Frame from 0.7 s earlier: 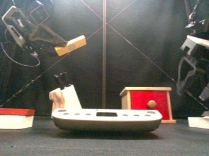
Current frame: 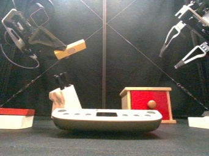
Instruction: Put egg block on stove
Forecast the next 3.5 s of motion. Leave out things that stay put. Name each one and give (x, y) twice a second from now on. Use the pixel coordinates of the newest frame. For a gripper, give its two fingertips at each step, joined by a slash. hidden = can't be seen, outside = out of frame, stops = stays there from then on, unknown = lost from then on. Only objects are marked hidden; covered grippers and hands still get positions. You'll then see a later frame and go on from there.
yellow egg block: (70, 49) (74, 56) (81, 67) (93, 84) (99, 96) (103, 103) (103, 105) (103, 108)
left gripper: (66, 48)/(69, 57) (69, 55)/(72, 64) (77, 66)/(79, 74) (89, 84)/(90, 90) (95, 96)/(95, 99) (99, 104)/(98, 106) stops
right gripper: (160, 57)/(175, 68) (151, 48)/(164, 64) (146, 42)/(157, 61) (146, 41)/(156, 60) (146, 42)/(157, 61) (146, 44)/(157, 62) (146, 45)/(157, 63) (146, 46)/(157, 64)

